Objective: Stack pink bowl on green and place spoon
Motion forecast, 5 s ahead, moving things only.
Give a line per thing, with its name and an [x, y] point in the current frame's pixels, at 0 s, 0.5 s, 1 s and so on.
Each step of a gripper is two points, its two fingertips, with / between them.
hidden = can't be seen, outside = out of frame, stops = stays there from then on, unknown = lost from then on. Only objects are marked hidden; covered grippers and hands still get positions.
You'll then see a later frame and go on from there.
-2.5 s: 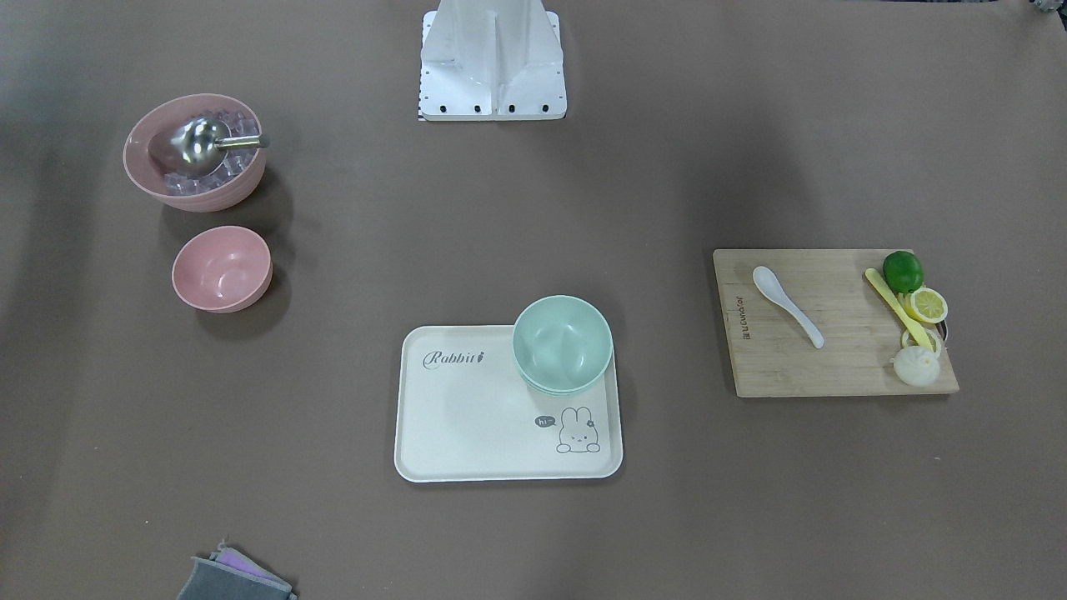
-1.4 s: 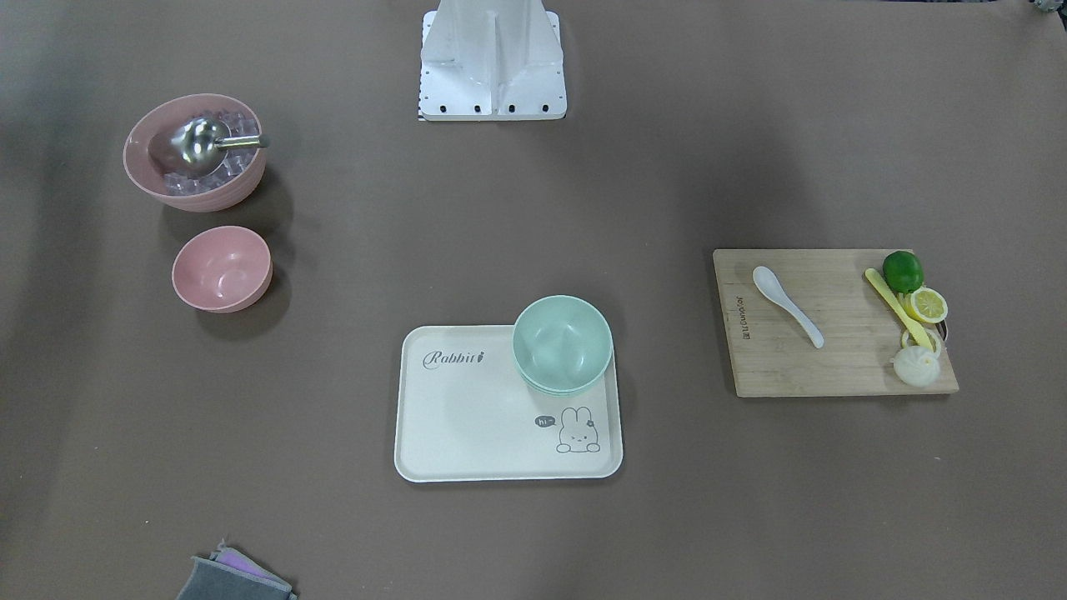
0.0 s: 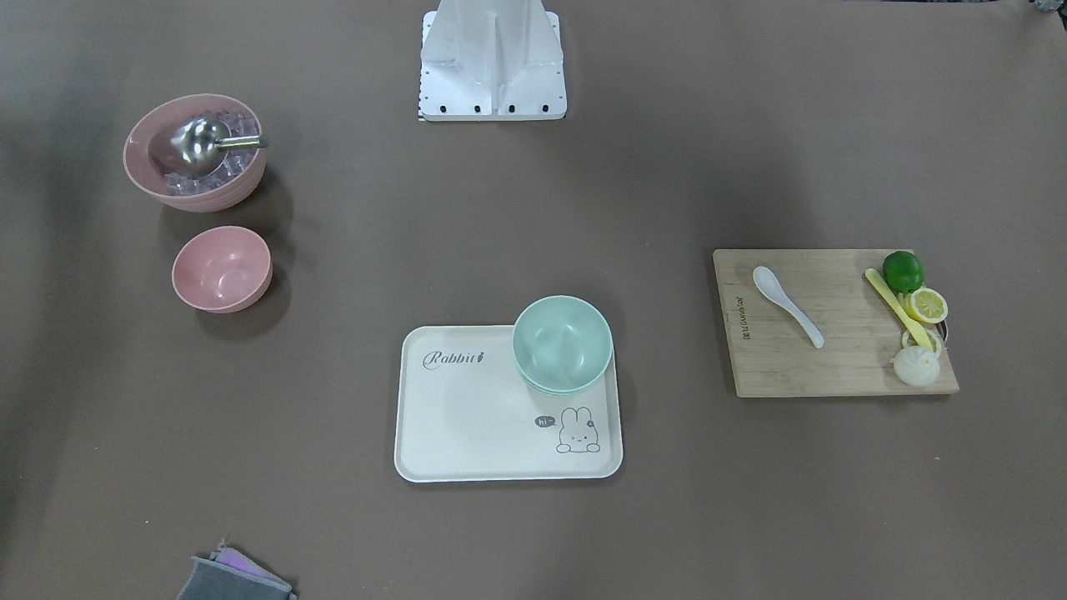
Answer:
small pink bowl: [222, 270] [222, 270] [222, 270] [222, 270] [222, 270] [222, 270] [224, 270] [220, 286] [264, 310] [366, 330] [453, 344]
robot's left gripper: outside outside/[1055, 288] outside/[1051, 289] outside/[1050, 289] outside/[1048, 290] stops
robot's right gripper: outside outside [113, 267]/[43, 276] [185, 282]/[123, 282] [195, 281]/[156, 279] [193, 278]/[164, 276] [188, 277]/[171, 276] [173, 291]/[171, 291] [198, 317]/[195, 317] [282, 317]/[279, 316] [422, 345]/[419, 345]

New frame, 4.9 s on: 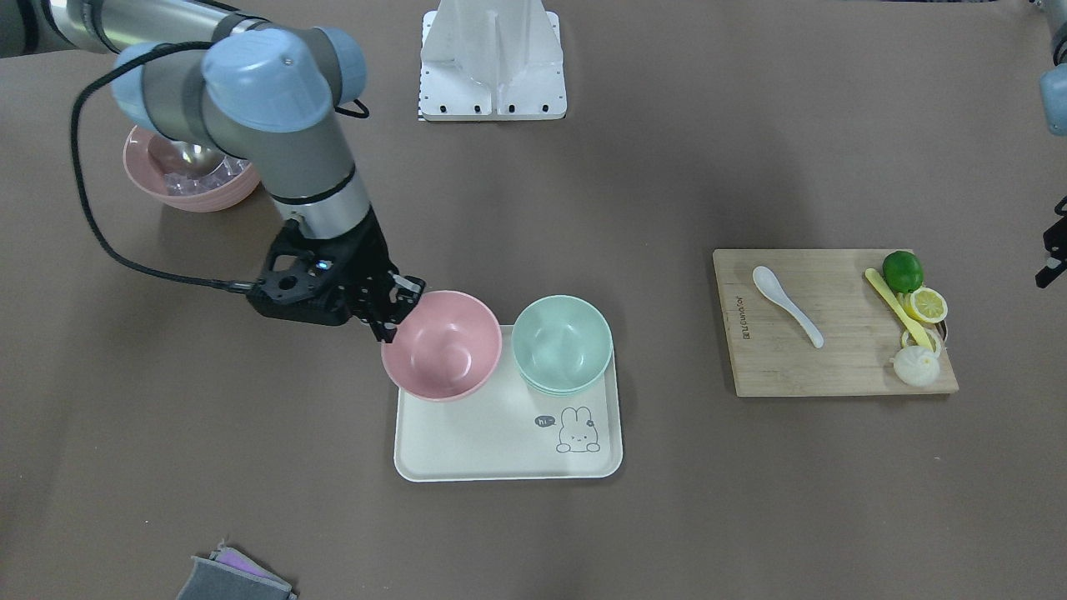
small pink bowl: [442, 345] [486, 342] [530, 339] [565, 336] stops
robot's left gripper: outside/[1042, 287] outside/[1041, 285] outside/[1041, 285] outside/[1041, 286] outside/[1041, 285] outside/[1039, 285] outside/[1036, 283] [1044, 316]/[973, 288] [943, 299]/[891, 292] [847, 288]/[800, 294] [835, 291]/[790, 304]
robot's right gripper: [387, 337]/[384, 337] [491, 353]/[488, 352] [520, 332]/[517, 331] [515, 325]/[512, 324] [514, 322]/[511, 322] [517, 323]/[514, 323] [527, 336]/[501, 332] [479, 345]/[415, 336] [302, 383]/[232, 378] [87, 394]/[5, 402] outside

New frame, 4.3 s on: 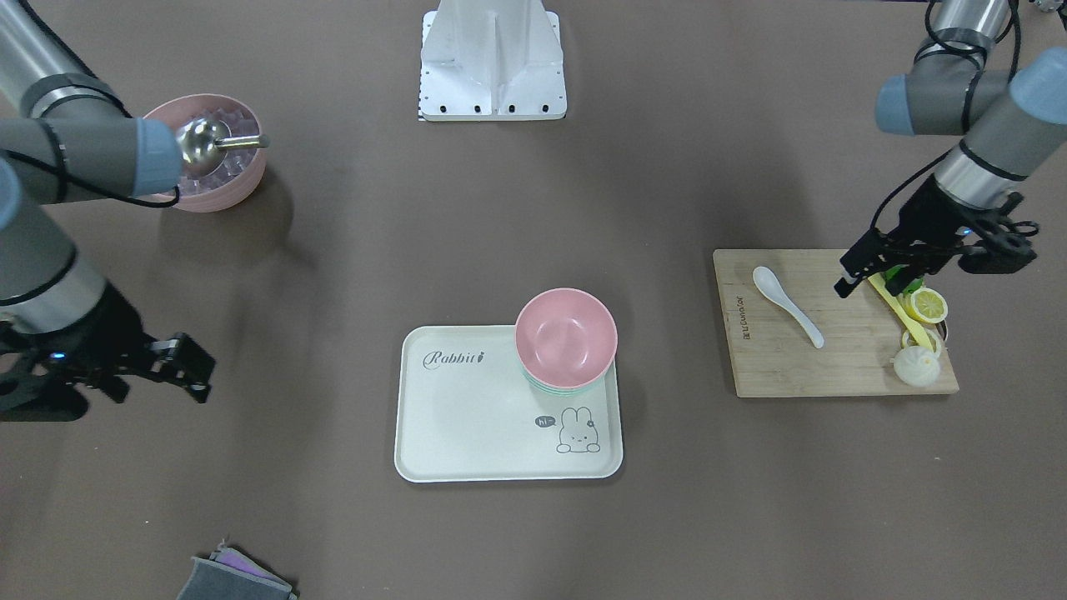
white soup spoon: [785, 303] [785, 303] [785, 303] [785, 303] [785, 303] [787, 303] [790, 303] [755, 308] [715, 313] [672, 319] [605, 330]
robot's left gripper: [872, 292]/[825, 294] [836, 287]/[789, 299] [823, 307]/[787, 317] [810, 322]/[785, 329] [810, 323]/[790, 328] [808, 323]/[793, 328] [806, 323]/[794, 327] [798, 323]/[789, 326] [758, 333]/[748, 336] [689, 344]/[677, 347] [620, 369]/[608, 373]
robot's right gripper: [171, 397]/[93, 400] outside outside outside outside outside outside outside outside outside outside

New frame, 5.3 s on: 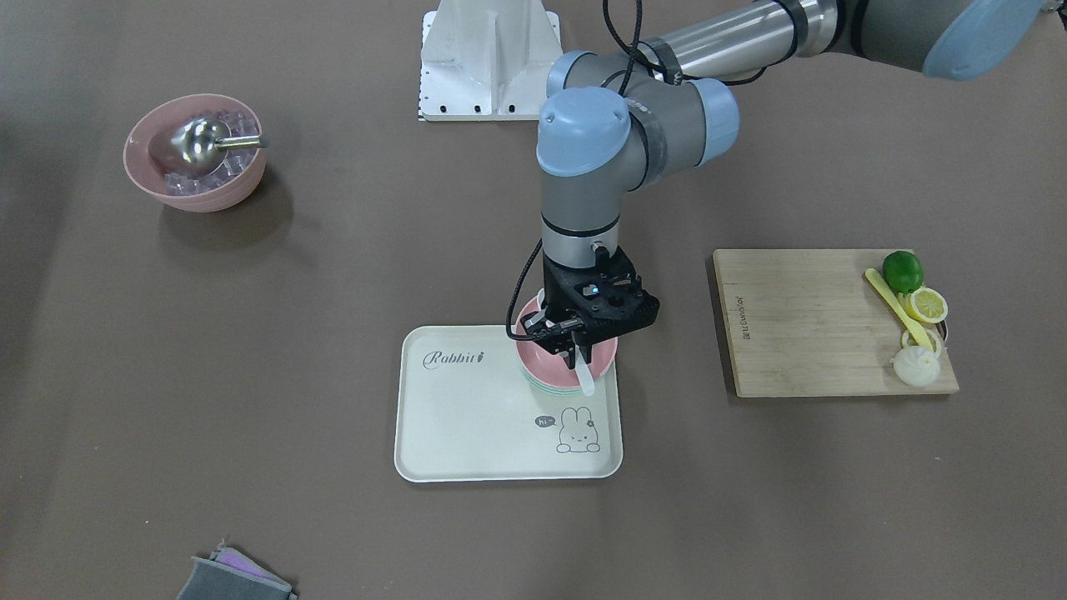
white soup spoon: [567, 337] [561, 337] [564, 343] [568, 349] [570, 357] stops
robot's left gripper: [586, 361]/[574, 365] [574, 353]/[562, 357] [574, 356]/[562, 360] [584, 367]/[573, 372] [587, 373]/[576, 377] [596, 364]/[556, 375] [643, 353]/[576, 360] [783, 348]/[709, 339] [970, 330]/[890, 307] outside/[1014, 274] outside/[1037, 262]

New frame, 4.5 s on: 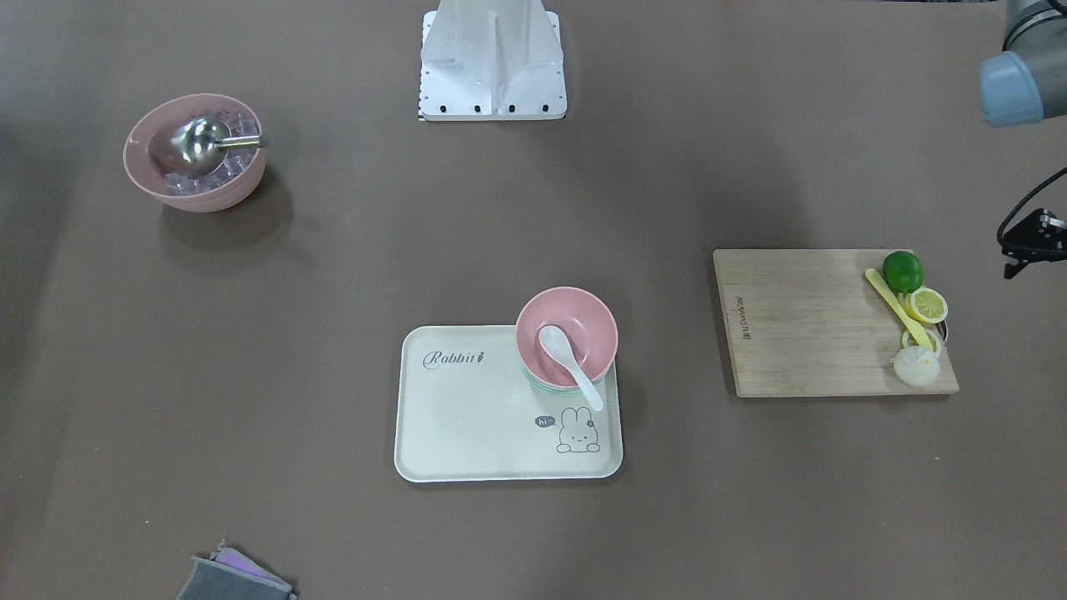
robot's left gripper: outside/[1011, 276] outside/[1034, 263] outside outside outside outside outside outside outside outside outside

